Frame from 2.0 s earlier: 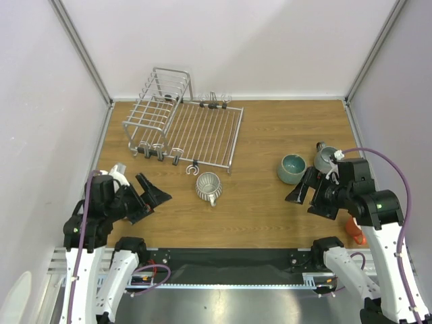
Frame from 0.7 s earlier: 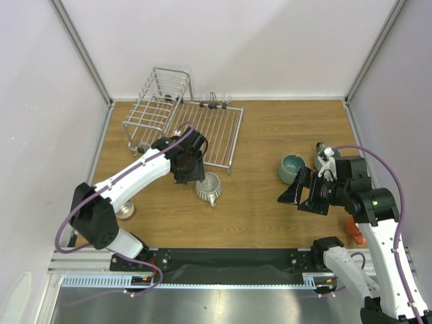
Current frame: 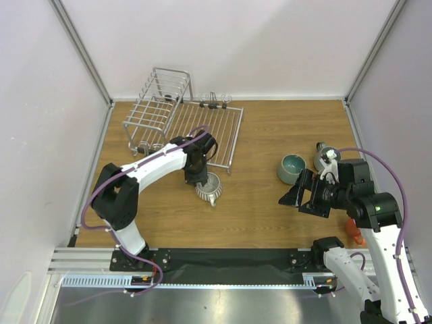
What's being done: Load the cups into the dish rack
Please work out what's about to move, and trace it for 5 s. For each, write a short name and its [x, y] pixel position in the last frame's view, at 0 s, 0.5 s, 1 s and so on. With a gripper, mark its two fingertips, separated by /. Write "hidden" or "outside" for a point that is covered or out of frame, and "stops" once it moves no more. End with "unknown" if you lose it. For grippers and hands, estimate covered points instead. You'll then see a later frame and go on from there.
striped white mug: [209, 188] [213, 188] [232, 176] [253, 154] [265, 143] [263, 140] [243, 130] [210, 115] [194, 111] [197, 112] [204, 111]
robot's left gripper: [196, 186]/[202, 185] [201, 187]/[201, 187] [233, 170]/[233, 170] [251, 150]/[251, 150] [258, 148]/[258, 148] [259, 146]/[259, 146] [192, 159]/[205, 152] [146, 177]/[164, 170] [133, 185]/[148, 183] stops
robot's right gripper: [280, 201]/[299, 208] [280, 200]/[299, 208] [273, 188]/[287, 196] [272, 160]/[275, 167] [260, 162]/[263, 168] [256, 164]/[257, 165] [236, 150]/[238, 151] [209, 131]/[213, 131] [202, 130]/[205, 129] [203, 130]/[207, 129] [208, 126]/[212, 125]

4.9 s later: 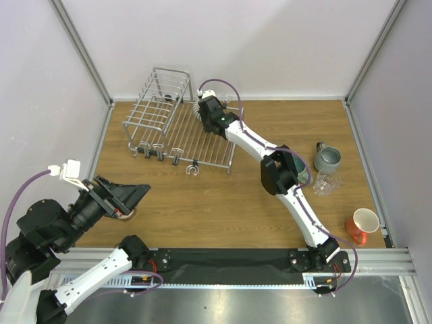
robot's left gripper: [135, 186]/[149, 183] [137, 185]/[152, 183] [139, 185]/[154, 181] [144, 184]/[160, 181] [157, 184]/[175, 178] [185, 191]/[201, 186] [194, 193]/[208, 188] [191, 198]/[205, 192] [197, 198]/[212, 192] [198, 198]/[213, 193] [201, 199]/[216, 193]
robot's right gripper: [208, 126]/[211, 125] [208, 127]/[211, 126] [204, 124]/[212, 122] [200, 127]/[217, 123] [212, 112]/[230, 111] [278, 145]/[292, 148] [297, 155]/[310, 159] [301, 160]/[314, 164] [298, 163]/[310, 166] [299, 166]/[307, 168] [301, 168]/[304, 168]

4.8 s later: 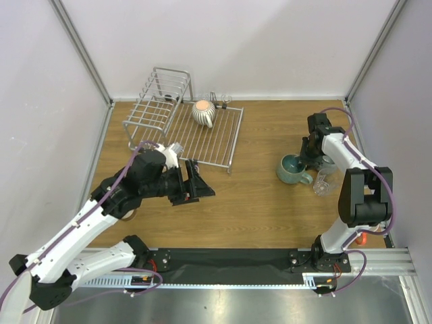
green mug: [292, 169] [275, 173] [253, 188] [252, 193] [251, 199] [250, 202] [250, 202] [249, 201] [252, 197] [257, 185] [253, 167]
robot's left gripper: [199, 199]/[214, 193] [202, 196]/[220, 190] [199, 197]/[219, 190] [204, 203]/[221, 196] [204, 205]/[221, 198] [216, 201]/[234, 195] [224, 204]/[242, 200] [229, 205]/[239, 204] [235, 204]/[235, 204] [246, 186]/[246, 186] [238, 164]/[238, 164]
robot's right gripper: [301, 167]/[306, 169] [294, 171]/[294, 171] [268, 185]/[268, 185] [262, 195]/[263, 195] [254, 197]/[263, 196] [256, 182]/[278, 182] [285, 184]/[307, 189] [288, 189]/[310, 194] [285, 193]/[306, 198] [268, 185]/[286, 192] [258, 164]/[269, 176]

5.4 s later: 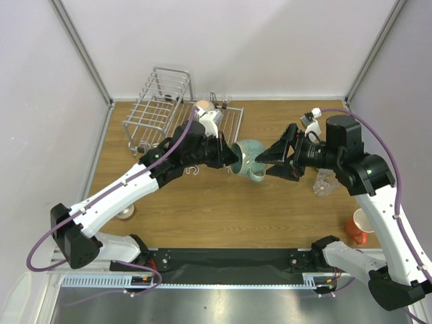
green mug: [248, 159] [249, 156] [250, 151] [247, 146] [240, 142] [226, 128] [213, 128] [198, 129] [192, 131] stops
robot's left gripper: [237, 158]/[237, 158] [237, 155]/[237, 155] [239, 150]/[239, 150] [239, 148]/[240, 148] [226, 147]/[240, 148] [161, 155]/[181, 148] [144, 175]/[167, 167] [145, 177]/[169, 171] [139, 174]/[165, 171] [140, 173]/[166, 172] [150, 170]/[175, 170]
robot's right gripper: [256, 159]/[266, 171] [259, 162]/[271, 171] [254, 165]/[263, 177] [245, 158]/[248, 169] [238, 160]/[239, 164] [226, 144]/[229, 146] [210, 150]/[214, 149] [199, 145]/[203, 144] [197, 144]/[200, 142] [193, 141]/[203, 138] [197, 133]/[212, 130]

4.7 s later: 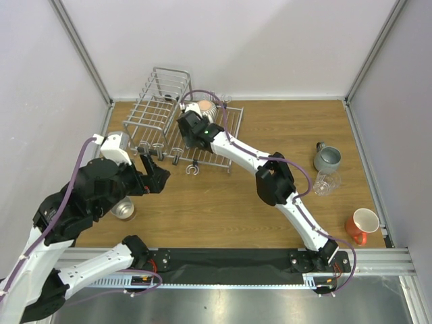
grey-blue mug: [327, 158] [327, 158] [327, 158] [327, 158] [327, 158] [325, 157] [318, 153] [268, 119] [236, 123] [228, 136] [229, 141]
robot's left gripper: [144, 173]/[169, 172] [157, 167]/[182, 168] [169, 164]/[194, 168] [173, 164]/[197, 169] [174, 162]/[198, 167] [179, 163]/[202, 168] [181, 155]/[204, 157] [195, 142]/[208, 130] [219, 157]/[220, 136] [220, 161]/[217, 140] [233, 165]/[232, 149]
robot's right gripper: [192, 140]/[206, 136] [209, 125]/[226, 123] [309, 136]/[321, 143] [340, 159]/[350, 169] [334, 159]/[343, 167] [330, 163]/[336, 169] [332, 165]/[332, 165] [289, 114]/[289, 114] [247, 115]/[247, 115] [245, 127]/[245, 127] [242, 133]/[242, 133]

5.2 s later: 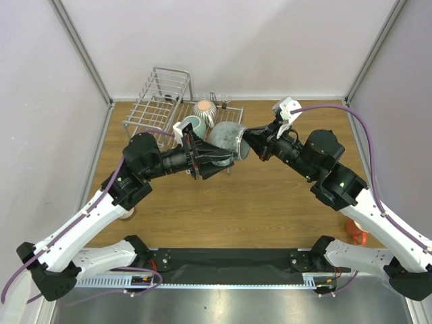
grey-blue mug: [229, 142] [231, 141] [231, 134] [223, 133] [223, 128] [224, 117] [225, 110] [222, 113] [220, 115] stops
robot's left gripper: [234, 161]/[233, 154] [235, 158]/[234, 154] [235, 154]/[236, 151] [223, 153]/[226, 151] [221, 146]/[225, 147] [224, 126]/[227, 126] [222, 125]/[225, 125] [221, 128]/[224, 128] [217, 124]/[220, 124] stops
robot's right gripper: [242, 131]/[242, 131] [245, 132]/[245, 131] [241, 140]/[257, 130] [260, 150]/[282, 141] [279, 167]/[301, 167] [291, 158]/[318, 160] [301, 151]/[329, 155] [303, 151]/[329, 156] [303, 153]/[329, 157] stops

